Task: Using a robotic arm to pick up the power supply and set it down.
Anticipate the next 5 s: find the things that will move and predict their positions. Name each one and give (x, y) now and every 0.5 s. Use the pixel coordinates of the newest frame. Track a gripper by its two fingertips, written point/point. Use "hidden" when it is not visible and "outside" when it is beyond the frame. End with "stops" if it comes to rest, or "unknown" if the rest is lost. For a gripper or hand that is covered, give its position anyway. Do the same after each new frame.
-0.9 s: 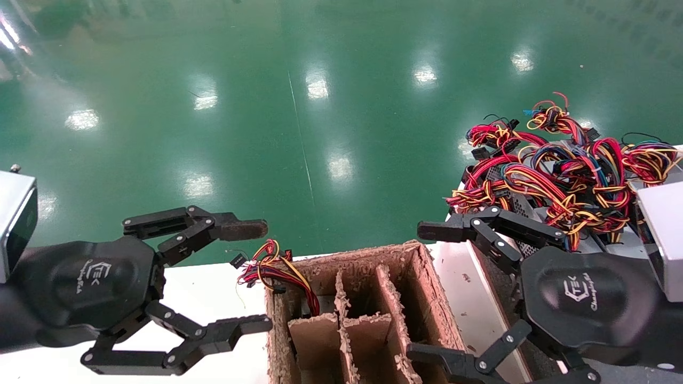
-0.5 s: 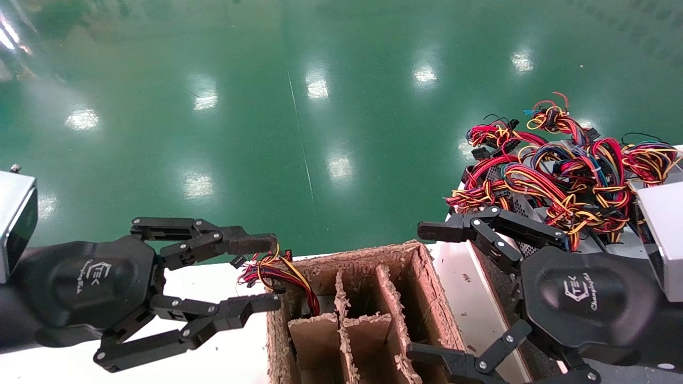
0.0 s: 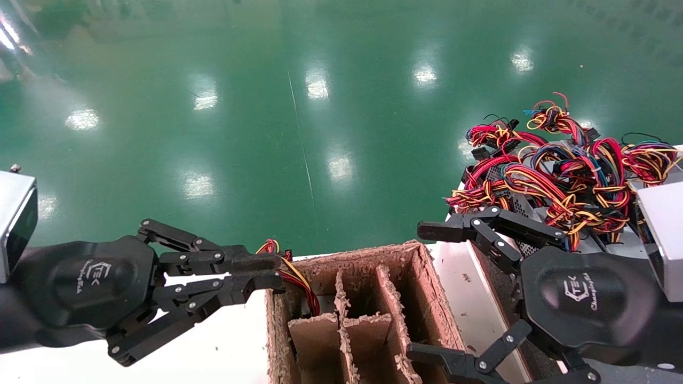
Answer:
grey power supply with coloured cables: (303, 303) (303, 303) (303, 303) (303, 303) (303, 303) (303, 303) (303, 303) (302, 302) (301, 290) (319, 235) (419, 194)
robot's left gripper: (268, 246)/(268, 222) (269, 236)/(269, 230) (269, 241)/(268, 226) (264, 261)/(264, 209) (252, 284)/(253, 193) (245, 293)/(248, 187) stops
robot's right gripper: (413, 352)/(417, 259) (392, 336)/(401, 267) (345, 338)/(360, 288) (305, 333)/(323, 290) (286, 331)/(305, 291) (278, 328)/(295, 296) (282, 316)/(291, 300) (283, 306)/(285, 301) (282, 277)/(284, 274) (318, 196)/(319, 194) (434, 144)/(435, 141)

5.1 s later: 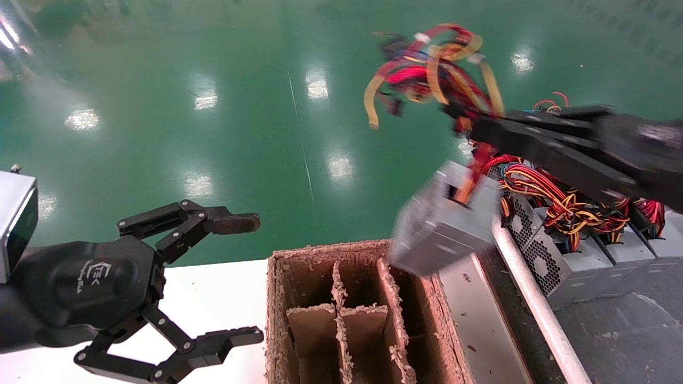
grey power supply with coloured cables: (443, 187) (540, 240) (599, 278) (631, 307) (633, 317) (617, 317) (600, 316) (591, 316) stops
robot's right gripper: (465, 150)/(466, 147) (590, 217)/(590, 214) (679, 255)/(680, 251) outside outside (633, 301)/(634, 298) (602, 282)/(603, 279) (598, 275)/(602, 266) (566, 281)/(574, 252) (523, 306)/(530, 250) (479, 328)/(483, 253)

